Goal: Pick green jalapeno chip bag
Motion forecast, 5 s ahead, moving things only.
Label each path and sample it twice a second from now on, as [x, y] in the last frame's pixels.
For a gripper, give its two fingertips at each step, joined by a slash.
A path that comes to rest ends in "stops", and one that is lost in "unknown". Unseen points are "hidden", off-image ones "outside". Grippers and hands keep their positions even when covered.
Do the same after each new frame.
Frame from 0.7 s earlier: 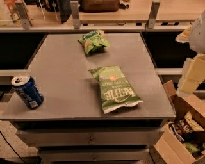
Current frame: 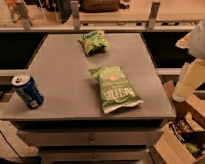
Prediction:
green Kettle jalapeno chip bag: [115, 89] [115, 89] [115, 89] [115, 89] [115, 89] [115, 89] [115, 89] [115, 89] [113, 88] [111, 87] [109, 85]
robot gripper: [177, 99]/[176, 45] [166, 104]/[168, 53] [155, 109]/[160, 62] [146, 114]/[151, 69] [140, 119]/[143, 73] [135, 122]/[136, 76] [133, 120]/[134, 76] [130, 118]/[132, 78] [126, 111]/[129, 82] [124, 104]/[127, 84] [123, 100]/[126, 84]

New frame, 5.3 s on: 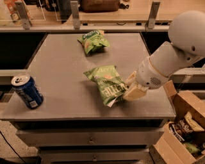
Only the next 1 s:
green Kettle jalapeno chip bag: [108, 84] [110, 80] [111, 77]
robot gripper: [123, 97]/[126, 84] [124, 90]/[126, 78] [124, 83]/[126, 73]

